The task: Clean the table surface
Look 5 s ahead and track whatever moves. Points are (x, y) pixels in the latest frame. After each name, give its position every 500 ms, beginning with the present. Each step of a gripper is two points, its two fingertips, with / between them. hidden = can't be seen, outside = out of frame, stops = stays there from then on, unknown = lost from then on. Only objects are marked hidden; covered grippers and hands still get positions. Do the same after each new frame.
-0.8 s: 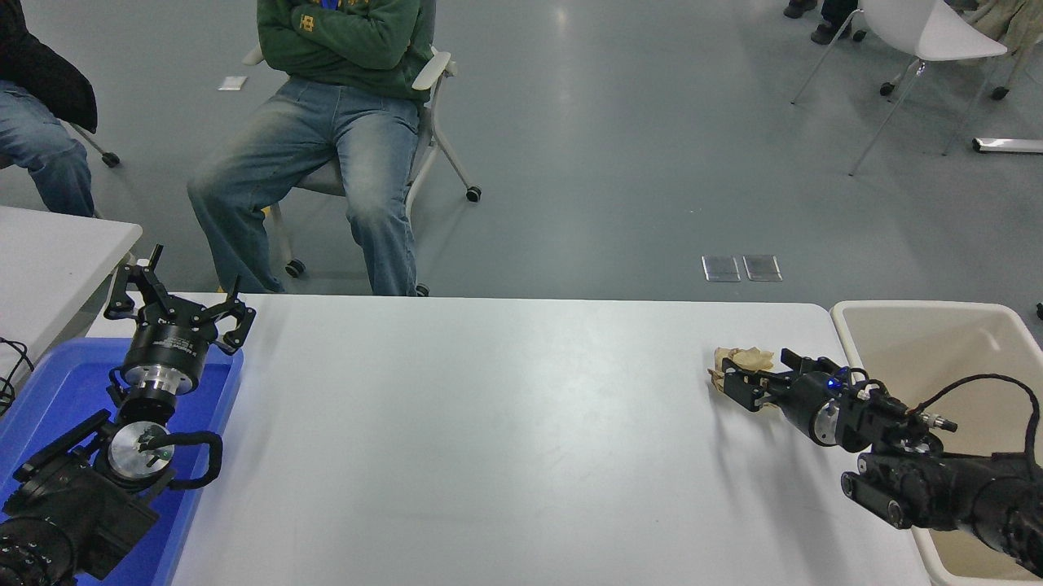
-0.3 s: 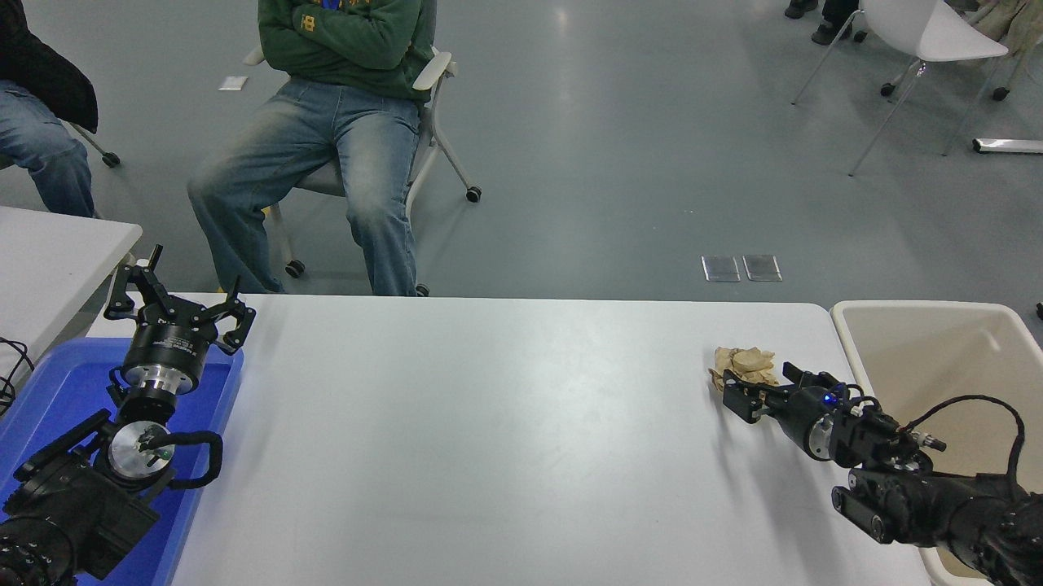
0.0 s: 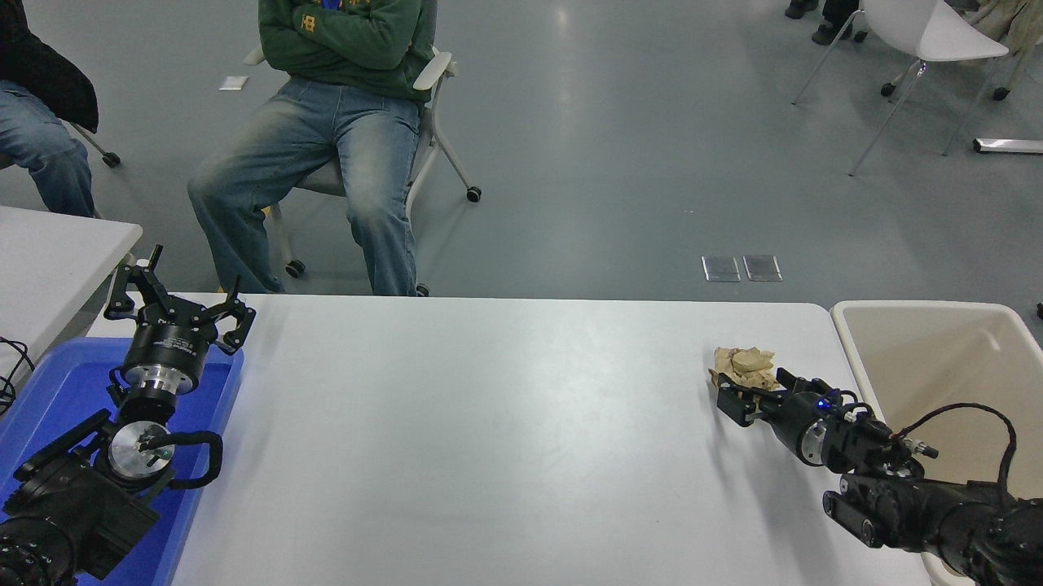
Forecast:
crumpled brown paper: (745, 370) (746, 368) (754, 368) (766, 349) (809, 326) (868, 279) (902, 192) (993, 207) hidden (1041, 428) (1003, 420)
robot's right gripper: (714, 378)/(765, 371) (725, 379)/(761, 375) (749, 381)/(749, 381) (747, 369)/(747, 369) (803, 341)/(803, 341) (871, 302)/(871, 302) (889, 184)/(889, 184) (999, 194)/(999, 194) outside outside (1006, 425)/(1006, 425)

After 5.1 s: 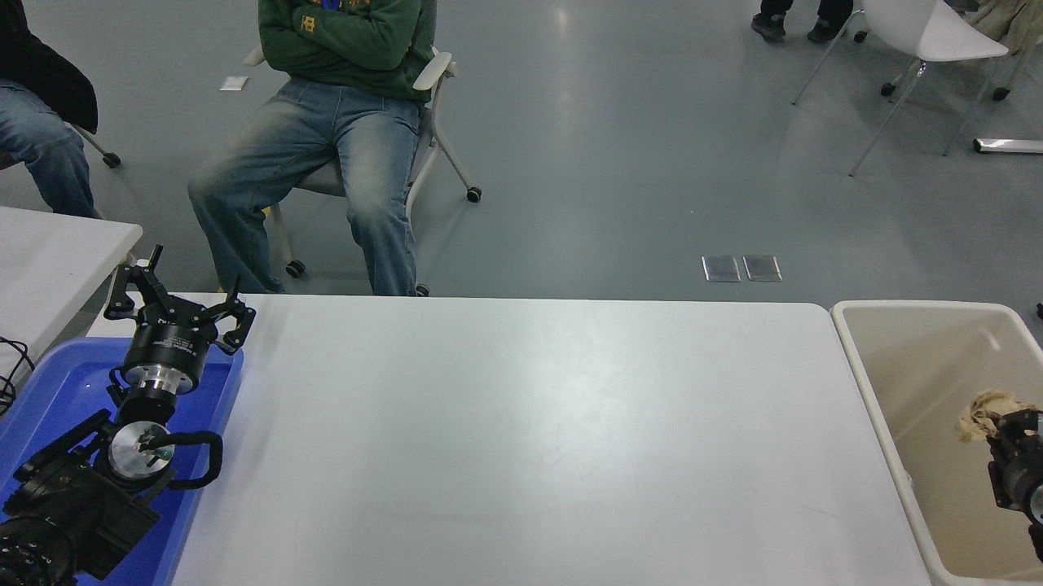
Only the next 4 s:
crumpled brown paper: (994, 418) (975, 405) (943, 421) hidden hidden hidden hidden hidden hidden
robot's right gripper: (998, 420)/(998, 420) (976, 405)/(976, 405) (985, 371)/(972, 428) (996, 368)/(983, 426) (1004, 356)/(989, 413) (1006, 325)/(950, 370) (962, 294)/(894, 332) (878, 275)/(811, 308) (792, 242)/(732, 279)

